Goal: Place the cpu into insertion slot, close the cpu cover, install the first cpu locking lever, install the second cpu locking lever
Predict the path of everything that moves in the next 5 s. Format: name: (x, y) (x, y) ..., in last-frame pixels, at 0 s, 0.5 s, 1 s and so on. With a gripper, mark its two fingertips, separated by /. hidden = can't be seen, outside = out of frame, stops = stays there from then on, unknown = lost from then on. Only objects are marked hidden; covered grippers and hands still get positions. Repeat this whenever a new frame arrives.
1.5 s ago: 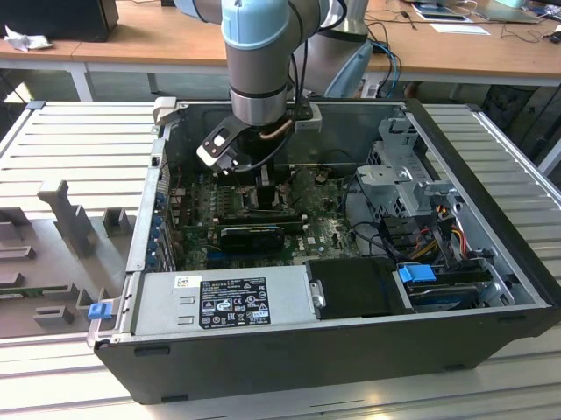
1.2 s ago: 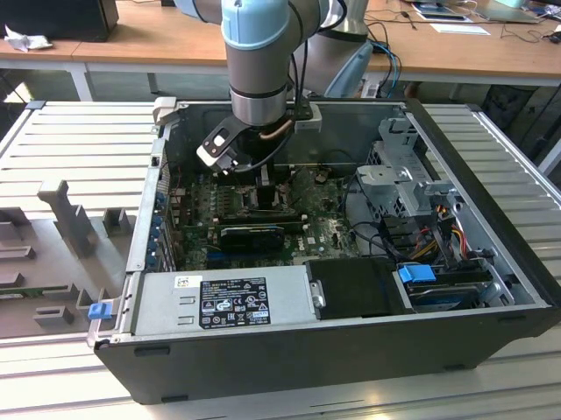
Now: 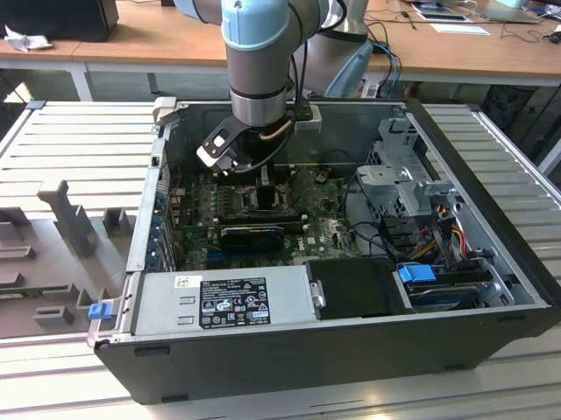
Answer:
gripper: (265, 210)/(263, 190) (265, 206)/(263, 187) (264, 197)/(264, 195) (265, 195)/(264, 195) (265, 194)/(265, 194) (265, 193)/(265, 193) (267, 193)/(267, 193) (267, 189)/(267, 189) (269, 187)/(269, 187) (271, 182)/(271, 182) (274, 181)/(274, 180)

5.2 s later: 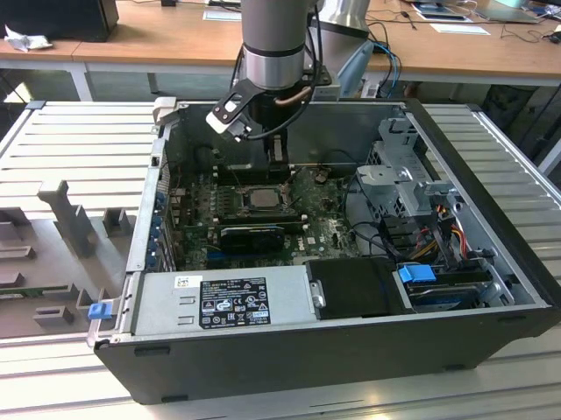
gripper: (274, 179)/(274, 179) (278, 176)/(278, 176) (280, 175)/(280, 174) (284, 173)/(284, 173) (289, 172)/(289, 172) (292, 169)/(292, 169) (301, 169)/(301, 169) (307, 169)/(307, 168) (315, 169)/(315, 168) (320, 169)/(320, 169) (322, 173)/(322, 173)

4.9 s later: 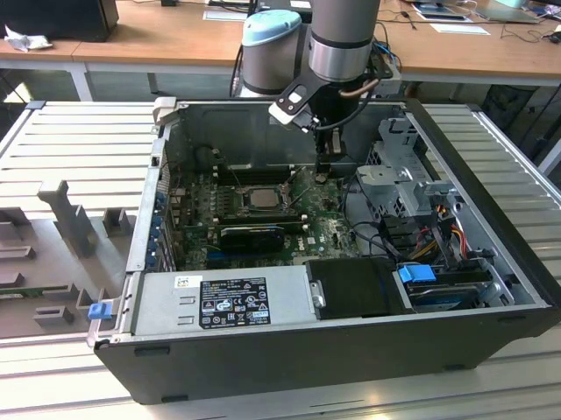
metal CPU socket cover: (300, 186) (299, 186) (297, 186) (293, 185) (292, 184) (289, 184) (285, 184) (279, 188) (273, 192) (267, 195) (265, 197)
gripper: (322, 172)/(322, 172) (321, 177)/(320, 177) (315, 178)/(315, 178) (310, 179)/(310, 178) (309, 179)/(309, 178) (305, 179)/(305, 178) (298, 179)/(298, 179) (288, 179)/(288, 179) (286, 185)/(286, 185) (273, 187)/(273, 186) (267, 186)/(267, 186)

